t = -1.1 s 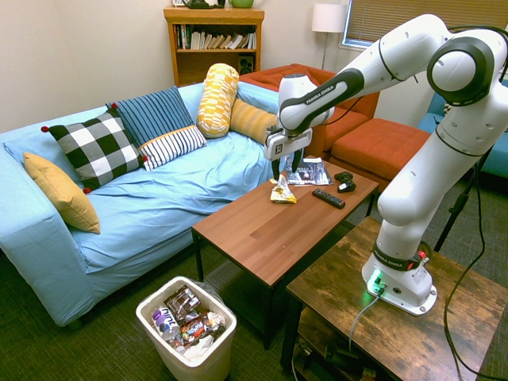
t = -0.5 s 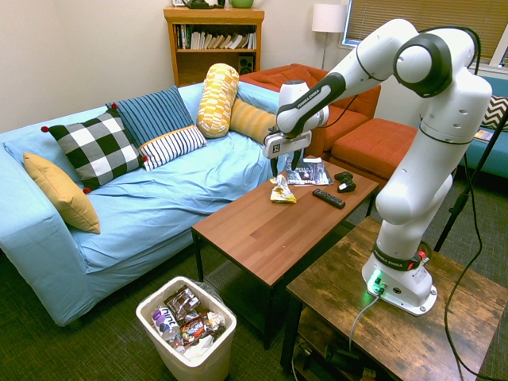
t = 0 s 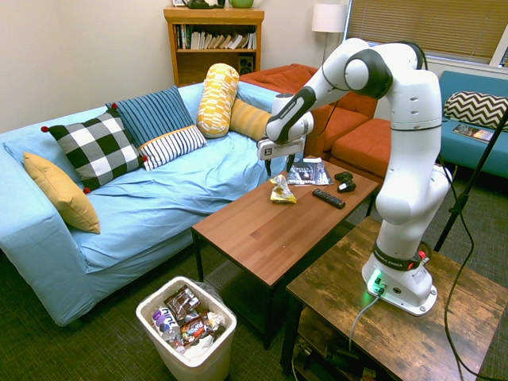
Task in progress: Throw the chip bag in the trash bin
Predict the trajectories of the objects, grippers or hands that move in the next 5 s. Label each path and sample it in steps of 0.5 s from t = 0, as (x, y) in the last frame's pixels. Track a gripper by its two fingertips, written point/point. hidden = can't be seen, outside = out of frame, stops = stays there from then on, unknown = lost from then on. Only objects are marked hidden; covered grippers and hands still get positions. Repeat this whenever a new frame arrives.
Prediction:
yellow and white chip bag: (283, 190) (283, 190) (284, 190) (284, 189) (282, 189) (272, 186) (249, 186) (225, 213) (199, 271) (192, 297) (191, 303)
robot gripper: (269, 176)/(288, 172) (273, 187)/(290, 183) (274, 190)/(290, 187) (276, 191)/(288, 188) (277, 189)/(283, 187) (267, 185)/(270, 184) (246, 184)/(248, 183) (220, 212)/(223, 210) (191, 269)/(193, 267) (181, 297)/(184, 294) (179, 299)/(187, 291)

